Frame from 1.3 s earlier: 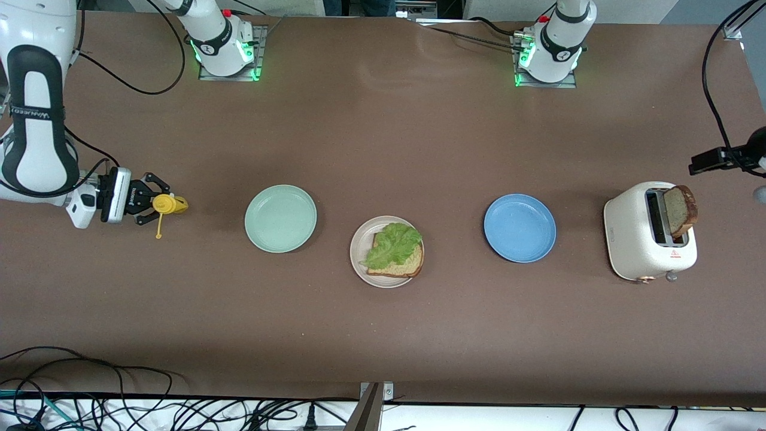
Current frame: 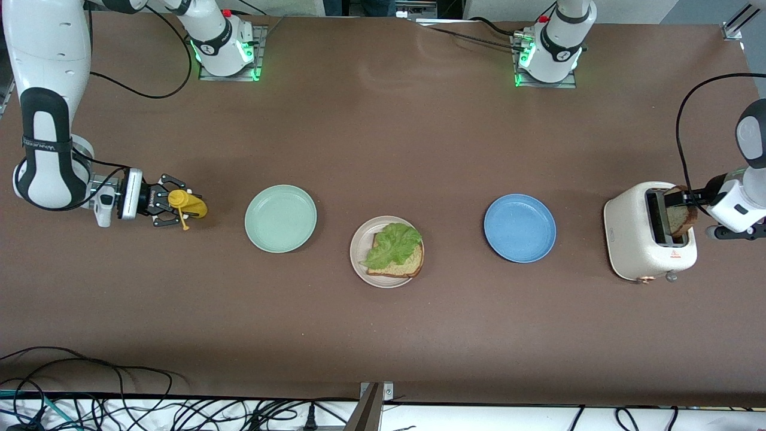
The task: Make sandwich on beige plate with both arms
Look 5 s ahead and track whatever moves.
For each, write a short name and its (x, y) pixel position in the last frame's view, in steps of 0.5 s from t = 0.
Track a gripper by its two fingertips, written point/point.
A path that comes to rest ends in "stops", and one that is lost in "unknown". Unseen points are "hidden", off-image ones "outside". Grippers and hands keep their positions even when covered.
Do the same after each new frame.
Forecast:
toasted bread slice: (680, 211) (680, 211) (680, 211) (678, 207) (675, 203) (599, 199) (503, 200) (431, 222) (394, 241) (384, 247) (382, 248)
robot's left gripper: (668, 203)/(706, 201) (674, 203)/(690, 202) (680, 203)/(685, 203) (692, 193)/(696, 193) (691, 185)/(696, 185) (620, 181)/(625, 182) (510, 182)/(513, 183) (441, 217)/(443, 218) (404, 232)/(405, 232) (394, 235)/(395, 236) (393, 233)/(398, 238)
robot's right gripper: (199, 212)/(202, 197) (180, 222)/(186, 191) (142, 225)/(150, 193) (108, 232)/(117, 200) (82, 220)/(105, 199) (85, 202)/(122, 192) (99, 207)/(138, 200) (97, 210)/(141, 203) (92, 215)/(137, 209) stops

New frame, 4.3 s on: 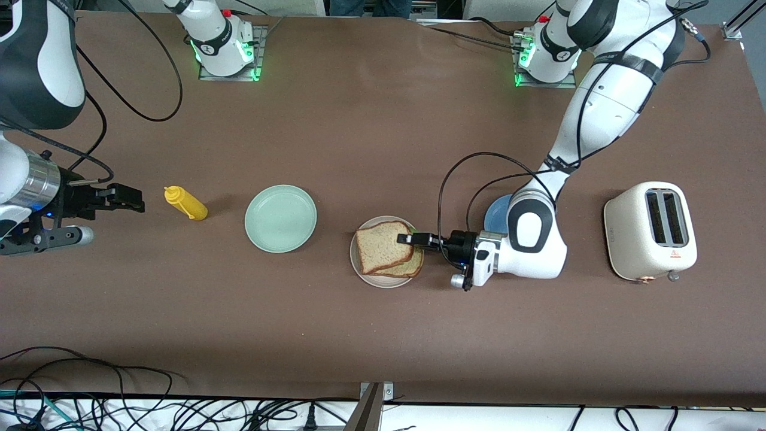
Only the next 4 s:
robot's left gripper: (397, 237)/(398, 237) (394, 235)/(397, 237) (402, 230)/(414, 240) (412, 227)/(436, 233) (451, 214)/(484, 224) (533, 195)/(577, 204) (603, 169)/(653, 176) (613, 152)/(662, 158) (615, 147)/(662, 153)

